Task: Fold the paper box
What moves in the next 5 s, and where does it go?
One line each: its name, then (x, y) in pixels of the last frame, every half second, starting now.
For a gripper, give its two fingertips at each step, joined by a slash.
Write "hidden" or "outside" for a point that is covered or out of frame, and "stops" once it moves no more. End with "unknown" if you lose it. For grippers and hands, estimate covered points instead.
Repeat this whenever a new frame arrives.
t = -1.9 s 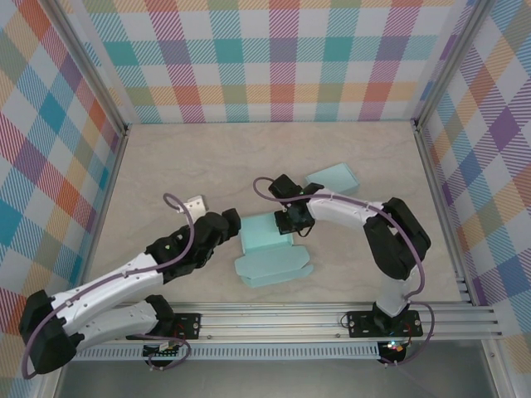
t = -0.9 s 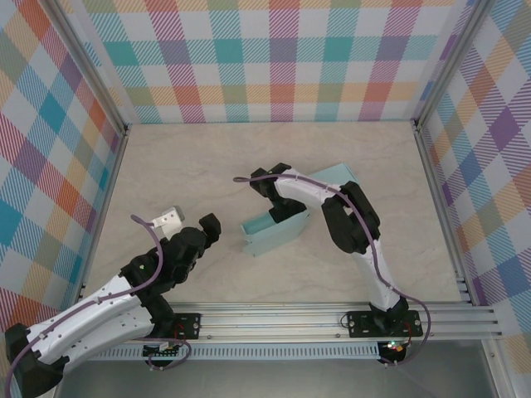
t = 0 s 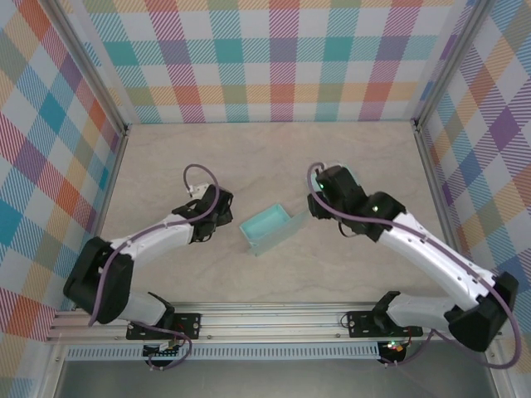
light blue paper box: (272, 228) (272, 228) (270, 229) (270, 226) (271, 222) (270, 221) (270, 221) (270, 220) (270, 217) (265, 210) (263, 202)
robot's left gripper: (197, 216)/(220, 209) (214, 215)/(232, 212) (219, 226)/(235, 222) (231, 243)/(246, 239) (229, 237)/(247, 233) (192, 206)/(223, 206) (230, 191)/(253, 203) (241, 192)/(255, 202) (244, 194)/(250, 198) (239, 193)/(242, 194) (240, 191)/(244, 191)
robot's right gripper: (314, 198)/(329, 195) (311, 251)/(319, 252) (292, 240)/(298, 241) (280, 214)/(285, 215) (292, 194)/(301, 195) (320, 206)/(338, 207) (311, 218)/(325, 217) (299, 219)/(312, 217) (293, 212)/(300, 210) (291, 202)/(295, 201) (285, 189)/(287, 188)

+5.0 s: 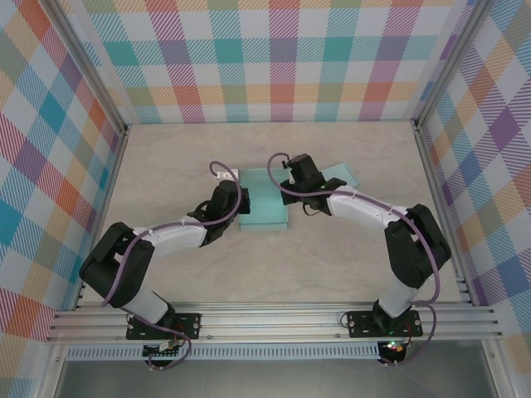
light blue paper box: (263, 202) (261, 198) (260, 196) (258, 199) (255, 200) (254, 208) (254, 213) (254, 213) (254, 213) (254, 215) (254, 219)
robot's left gripper: (240, 191)/(244, 191) (238, 184)/(243, 183) (238, 186)/(243, 185) (236, 196)/(241, 195) (228, 206)/(247, 203) (211, 213)/(237, 206) (196, 208)/(224, 201) (206, 207)/(237, 203) (206, 211)/(237, 208) (204, 223)/(230, 219) (209, 225)/(229, 220)
robot's right gripper: (285, 188)/(287, 188) (282, 180)/(284, 180) (278, 181)/(281, 181) (276, 194)/(278, 193) (276, 206)/(278, 206) (276, 207)/(279, 206) (269, 212)/(280, 209) (272, 210)/(290, 204) (266, 188)/(284, 184) (267, 208)/(282, 205) (266, 211)/(278, 209)

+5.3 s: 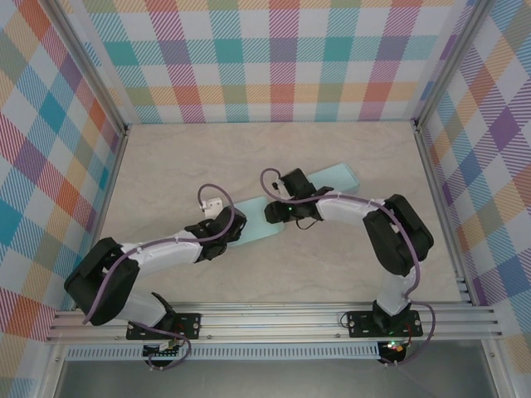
light blue paper box: (255, 221) (253, 220) (251, 219) (250, 217) (250, 216) (253, 220) (259, 230) (263, 236) (264, 238) stops
robot's left gripper: (210, 226)/(229, 222) (208, 219)/(226, 214) (204, 217)/(222, 209) (192, 219)/(210, 210) (181, 219)/(201, 210) (180, 210)/(202, 205) (212, 208)/(229, 217) (230, 198)/(243, 212) (225, 199)/(237, 212) (228, 203)/(236, 215) (225, 210)/(232, 223)
robot's right gripper: (268, 216)/(280, 213) (263, 237)/(279, 223) (249, 245)/(260, 223) (249, 236)/(252, 225) (249, 226)/(249, 223) (260, 221)/(260, 220) (271, 227)/(271, 226) (264, 227)/(265, 225) (264, 226)/(267, 220) (268, 207)/(278, 193) (296, 228)/(311, 219)

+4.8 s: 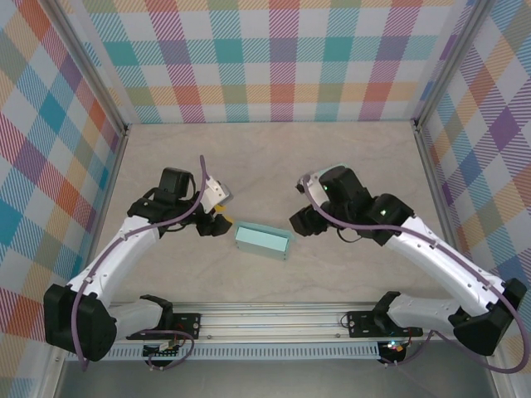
light blue paper box: (263, 240) (263, 240) (263, 240) (262, 240) (261, 226) (260, 217) (262, 215) stops
robot's left gripper: (225, 209)/(233, 222) (231, 213)/(236, 226) (235, 218)/(238, 225) (236, 221)/(236, 221) (234, 214)/(234, 214) (235, 208)/(235, 208) stops
robot's right gripper: (293, 219)/(307, 208) (292, 232)/(304, 226) (288, 237)/(294, 233) (290, 235)/(291, 234) (288, 217)/(288, 217) (284, 206)/(286, 205) (283, 204)/(284, 203) (280, 198)/(283, 197) stops

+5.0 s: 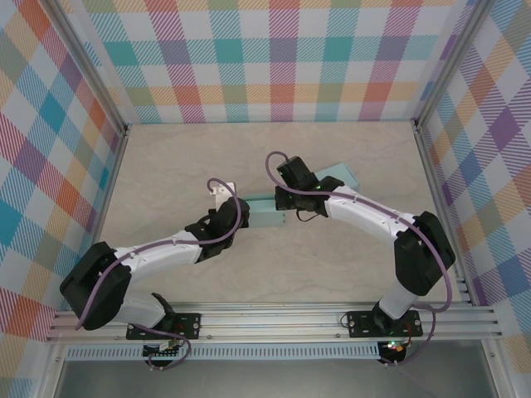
robot's left gripper: (235, 204)/(235, 204) (234, 204)/(234, 204) (233, 204)/(233, 204) (233, 205)/(234, 205) (221, 205)/(236, 202) (208, 207)/(229, 199) (210, 208)/(229, 199) (216, 205)/(228, 198) (219, 207)/(229, 201) stops
robot's right gripper: (280, 198)/(282, 198) (280, 197)/(280, 197) (280, 196)/(281, 196) (280, 196)/(281, 196) (279, 197)/(280, 197) (276, 199)/(276, 199) (275, 199)/(275, 198) (275, 199)/(275, 199) (271, 209)/(282, 206) (269, 205)/(282, 204) (270, 207)/(275, 207)

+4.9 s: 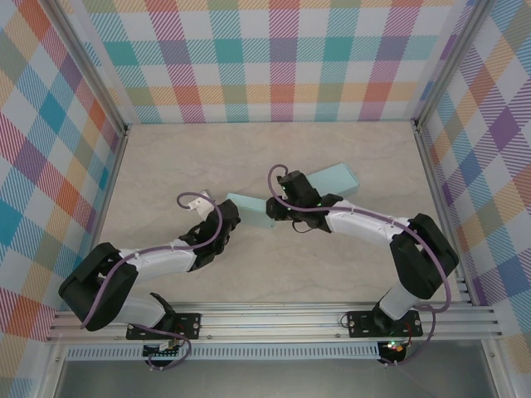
light blue paper box: (251, 211) (249, 211) (248, 210) (247, 209) (251, 207) (253, 206) (254, 203) (255, 195) (258, 186) (260, 179) (260, 179)
robot's left gripper: (222, 208)/(228, 204) (222, 205)/(222, 204) (219, 207)/(223, 205) (208, 191)/(226, 192) (228, 186)/(241, 205) (242, 186)/(247, 211) (251, 186)/(252, 208) (254, 184)/(256, 197) (255, 181)/(258, 208) (240, 170)/(254, 198) (168, 190)/(201, 193)
robot's right gripper: (270, 207)/(277, 207) (271, 204)/(272, 204) (270, 202)/(271, 202) (268, 202)/(272, 202) (266, 201)/(277, 200) (282, 191)/(308, 188) (306, 197)/(337, 196) (315, 199)/(346, 200) (318, 200)/(350, 201) (324, 202)/(356, 204) (345, 192)/(377, 197)

